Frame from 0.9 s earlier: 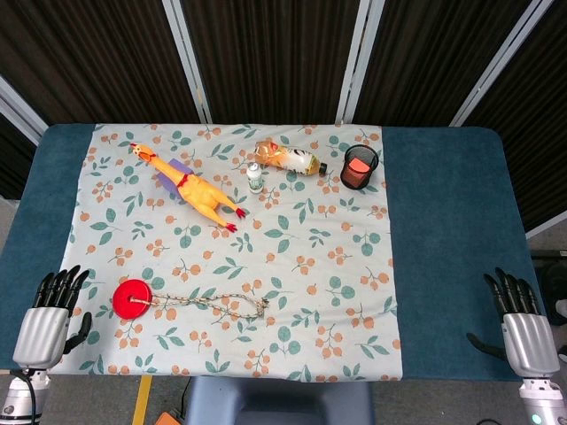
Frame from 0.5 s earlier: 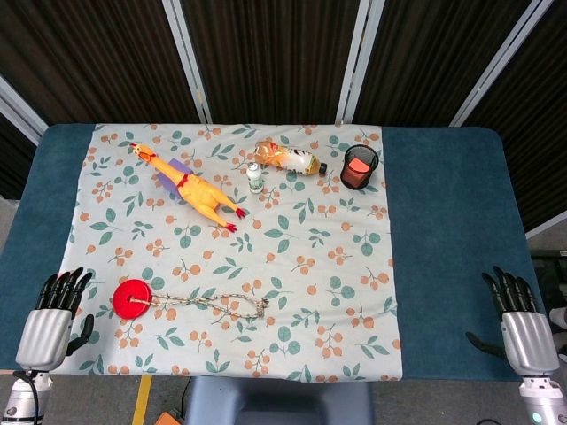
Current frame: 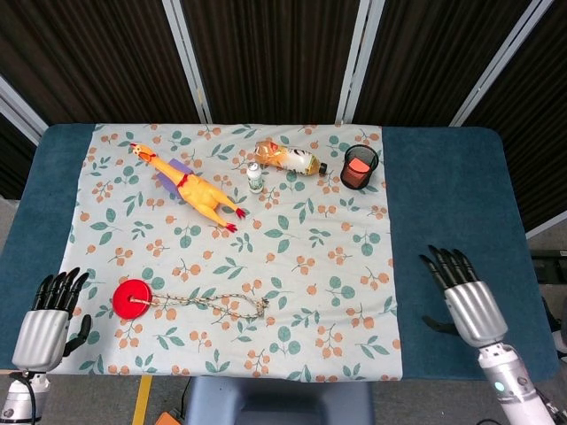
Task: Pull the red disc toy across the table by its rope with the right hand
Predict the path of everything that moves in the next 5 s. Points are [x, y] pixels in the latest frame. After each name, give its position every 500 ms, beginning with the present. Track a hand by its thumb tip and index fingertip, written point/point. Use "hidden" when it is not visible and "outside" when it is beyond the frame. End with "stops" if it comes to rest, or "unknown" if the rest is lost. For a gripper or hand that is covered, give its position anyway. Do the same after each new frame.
red disc toy with rope: [132, 299] [132, 299] [132, 299] [132, 299] [132, 299] [148, 300] [175, 302] [226, 301] [321, 290] [351, 284] [351, 284]
left robot hand: [87, 314]/[88, 273] [72, 319]/[69, 277] [65, 320]/[62, 278] [60, 321]/[56, 279] [55, 321]/[50, 279] [57, 321]/[52, 279] [61, 321]/[57, 279] [69, 319]/[66, 278] [78, 318]/[76, 276] stops
right robot hand: [423, 318]/[420, 256] [338, 316]/[301, 265] [291, 332]/[248, 294] [287, 334]/[246, 303] [285, 331]/[250, 304] [282, 324]/[258, 290] [306, 317]/[278, 276] [352, 294]/[341, 258] [449, 265]/[447, 230] [452, 254]/[449, 211] [383, 266]/[372, 212]

